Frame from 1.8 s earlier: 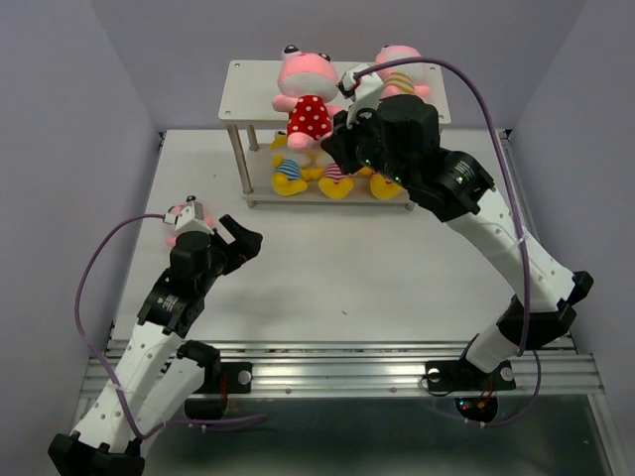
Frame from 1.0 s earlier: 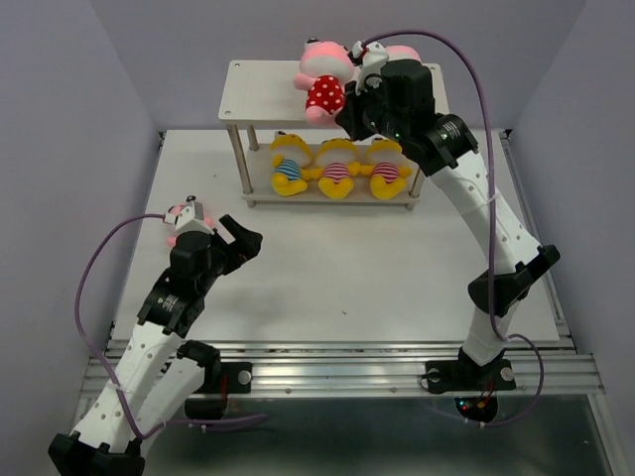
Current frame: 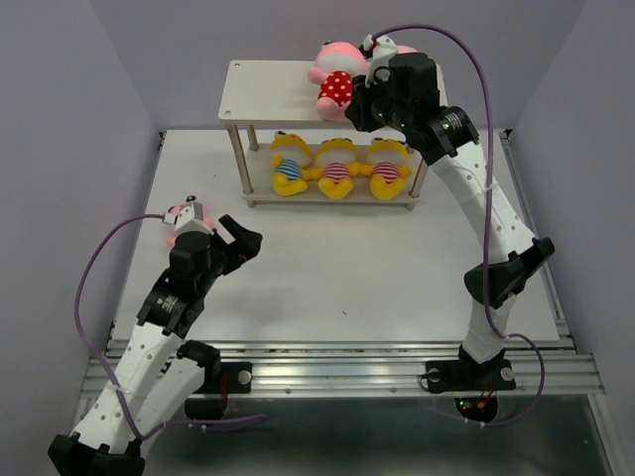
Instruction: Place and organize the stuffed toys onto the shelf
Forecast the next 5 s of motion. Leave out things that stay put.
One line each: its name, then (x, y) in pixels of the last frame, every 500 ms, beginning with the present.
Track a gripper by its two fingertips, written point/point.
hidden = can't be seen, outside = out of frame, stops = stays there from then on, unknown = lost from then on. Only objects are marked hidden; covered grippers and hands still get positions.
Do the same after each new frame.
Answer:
robot's left gripper: (233, 249)/(259, 235) (233, 249)/(259, 235) (233, 249)/(259, 235) (233, 249)/(259, 235) (227, 253)/(254, 236) (207, 266)/(232, 242) (175, 275)/(191, 245) (180, 277)/(193, 252) (180, 262)/(189, 245) (188, 261)/(195, 248) (196, 252)/(196, 252)
robot's right gripper: (345, 111)/(351, 109) (341, 111)/(353, 106) (335, 114)/(355, 105) (337, 120)/(363, 108) (340, 144)/(370, 126) (349, 237)/(368, 218) (352, 237)/(374, 220) (354, 236)/(378, 220) (355, 237)/(380, 222) stops

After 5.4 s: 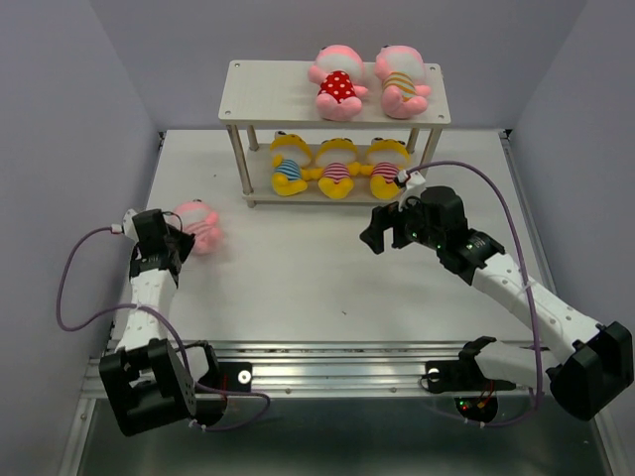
pink plush toy in pink-and-white stripes: (196, 227) (163, 149) (223, 65) (255, 63) (273, 73) (279, 74) stops
robot's left gripper: (189, 238)/(189, 238) (162, 174)/(162, 174) (203, 85)/(203, 85) (247, 89)/(247, 89) (253, 88)/(253, 88) (261, 89)/(261, 89) (258, 89)/(259, 88) (253, 89)/(261, 86) (245, 87)/(264, 79) (203, 104)/(238, 88) (171, 219)/(199, 193)
robot's right gripper: (359, 236)/(386, 222) (364, 241)/(390, 228) (365, 242)/(391, 229) (367, 245)/(393, 233) (369, 246)/(395, 234) (369, 246)/(395, 234) (370, 245)/(396, 234) (370, 245)/(396, 234) (370, 246)/(396, 234) (379, 239)/(408, 232) (429, 234)/(463, 248)

